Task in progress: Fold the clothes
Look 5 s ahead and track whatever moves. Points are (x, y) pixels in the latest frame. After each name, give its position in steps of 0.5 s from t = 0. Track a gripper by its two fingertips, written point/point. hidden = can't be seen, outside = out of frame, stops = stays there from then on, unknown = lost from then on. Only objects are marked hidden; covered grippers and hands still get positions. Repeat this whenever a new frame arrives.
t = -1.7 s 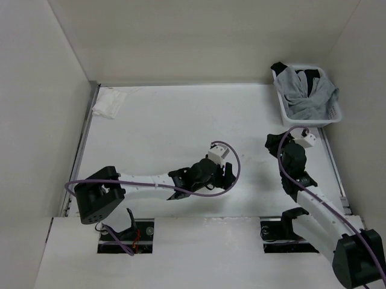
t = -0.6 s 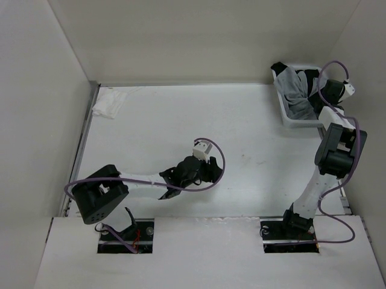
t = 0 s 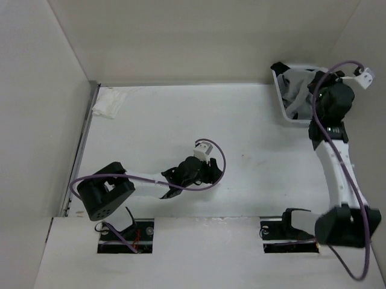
gray tank top: (308, 92) (277, 113) (246, 134) (217, 154) (216, 183) (214, 200) (208, 175) (203, 150) (202, 147) stops
robot's left gripper: (215, 169)/(223, 172) (188, 142)/(196, 142) (166, 147)/(175, 145) (165, 145)/(172, 143) (171, 162)/(180, 160) (187, 183)/(195, 184) (185, 140)/(186, 140) (169, 122)/(174, 119) (149, 164)/(154, 161) (154, 166)/(160, 162) (157, 162)/(159, 161)
robot's right gripper: (320, 72)/(320, 72) (274, 90)/(274, 90) (217, 112)/(217, 112) (220, 105)/(220, 105) (235, 168)/(240, 171) (227, 168)/(238, 171) (231, 160)/(242, 164) (229, 144)/(233, 146) (230, 133)/(233, 134) (221, 150)/(221, 150) (222, 156)/(227, 157)

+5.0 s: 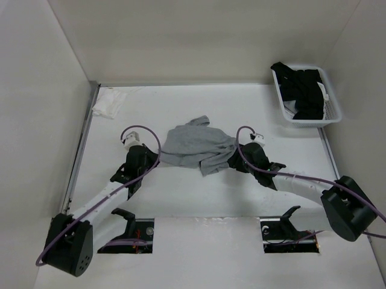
gray tank top: (202, 147) (202, 146) (201, 146) (201, 146) (201, 146) (199, 147) (204, 138) (194, 144) (190, 102) (195, 60) (192, 118)
robot's left gripper: (156, 155)/(157, 155) (157, 158)/(158, 157) (162, 162)/(163, 162) (162, 162)/(163, 161) (162, 162)/(163, 161) (161, 161)/(162, 160) (132, 116)/(133, 115) (50, 90)/(50, 89) (128, 80)/(129, 79) (101, 19)/(102, 17) (125, 99)/(126, 98)
robot's right gripper: (229, 160)/(235, 162) (210, 172)/(214, 173) (201, 173)/(204, 176) (203, 170)/(205, 172) (204, 168)/(207, 171) (208, 169)/(208, 169) (278, 111)/(278, 111) (335, 73)/(335, 73) (238, 54)/(238, 54) (274, 1)/(274, 1) (253, 115)/(253, 115)

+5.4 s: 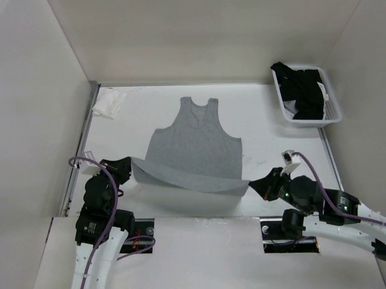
gray tank top: (194, 154) (192, 149) (193, 138) (195, 122) (195, 122) (195, 122) (195, 122) (194, 136) (190, 161) (191, 157) (192, 141)
robot's left gripper: (128, 158)/(129, 157) (137, 145)/(138, 144) (144, 80)/(147, 77) (143, 138)/(146, 134) (146, 147)/(149, 143) (146, 145)/(147, 144) (145, 143)/(146, 142) (114, 114)/(114, 113) (127, 125)/(128, 124) (142, 116)/(143, 115) (140, 124)/(141, 123)
robot's right gripper: (249, 182)/(249, 182) (242, 153)/(242, 153) (244, 81)/(246, 82) (238, 129)/(238, 129) (237, 154)/(242, 156) (234, 154)/(237, 156) (237, 152)/(237, 152) (274, 124)/(274, 124) (249, 133)/(249, 133) (240, 111)/(240, 111) (244, 129)/(244, 129)

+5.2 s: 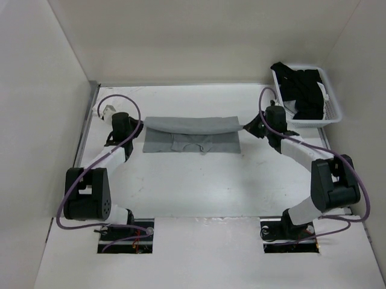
gray tank top: (192, 134) (191, 142) (191, 146) (192, 147) (199, 147) (209, 147) (205, 147) stops
robot's left gripper: (140, 122)/(141, 121) (137, 145)/(138, 144) (133, 158)/(134, 155) (154, 144)/(155, 142) (172, 145)/(174, 143) (175, 142)/(177, 140) (157, 142)/(159, 140) (183, 149)/(186, 147) (187, 160)/(190, 158) (181, 155)/(185, 153) (151, 150)/(159, 145)
robot's right gripper: (244, 127)/(244, 127) (244, 150)/(244, 150) (243, 164)/(247, 166) (237, 153)/(240, 156) (248, 145)/(248, 145) (235, 128)/(235, 128) (183, 143)/(188, 142) (201, 130)/(201, 130) (194, 136)/(194, 136) (195, 118)/(195, 118) (234, 124)/(240, 128)

